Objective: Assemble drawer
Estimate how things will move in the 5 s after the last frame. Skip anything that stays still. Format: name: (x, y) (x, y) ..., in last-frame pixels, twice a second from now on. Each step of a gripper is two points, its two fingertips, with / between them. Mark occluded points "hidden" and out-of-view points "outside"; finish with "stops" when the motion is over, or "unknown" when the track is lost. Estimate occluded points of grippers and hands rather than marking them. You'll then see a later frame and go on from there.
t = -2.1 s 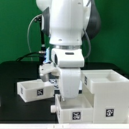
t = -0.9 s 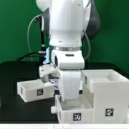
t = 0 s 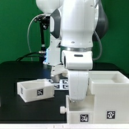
white drawer with knob: (82, 112) (82, 112) (83, 112) (87, 112) (99, 112) (102, 112) stops
gripper: (73, 103)/(73, 102) (76, 103)/(75, 102) (63, 94)/(63, 86) (54, 109)/(55, 98) (75, 108)/(75, 97) (76, 108)/(75, 97) (53, 103)/(54, 92) (53, 103)/(54, 93) (43, 90)/(50, 82) (42, 85)/(50, 78) (36, 78)/(49, 74)

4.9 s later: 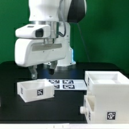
white drawer with knob: (36, 90) (36, 90) (36, 90) (36, 90) (36, 90) (36, 90) (36, 90) (36, 90) (38, 85) (42, 83) (47, 85)
gripper: (38, 79)/(50, 75) (34, 79)/(47, 74) (30, 78)/(47, 76) (32, 79)/(49, 77) (40, 90)/(56, 86) (38, 90)/(54, 87) (40, 90)/(54, 87) (47, 88)/(48, 88) (46, 83)/(47, 83) (47, 82)/(48, 82) (53, 82)/(54, 82)

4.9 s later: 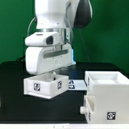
white drawer with knob: (47, 85) (48, 87) (52, 92) (59, 95) (67, 97) (70, 96) (73, 96) (75, 96) (76, 97) stops
gripper: (51, 83)/(52, 83) (52, 83)/(52, 82) (56, 88)/(56, 87) (55, 91)/(55, 90) (58, 92)/(58, 91) (63, 92)/(63, 91) (65, 90)/(65, 90) (67, 91)/(67, 90) (69, 91)/(69, 91) (70, 92)/(70, 92) (71, 92)/(71, 92)

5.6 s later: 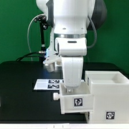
white drawer with knob: (76, 98) (77, 98) (77, 98) (79, 98) (82, 97) (83, 98) (84, 98) (85, 98) (87, 99) (91, 99) (98, 98)
gripper: (69, 92)/(69, 92) (72, 93)/(72, 93) (70, 94)/(70, 93) (73, 94)/(73, 93) (79, 92)/(79, 91) (78, 92)/(78, 92) (70, 81)/(70, 76) (48, 87)/(51, 79) (61, 93)/(64, 85) (64, 92)/(66, 85) (83, 92)/(84, 85)

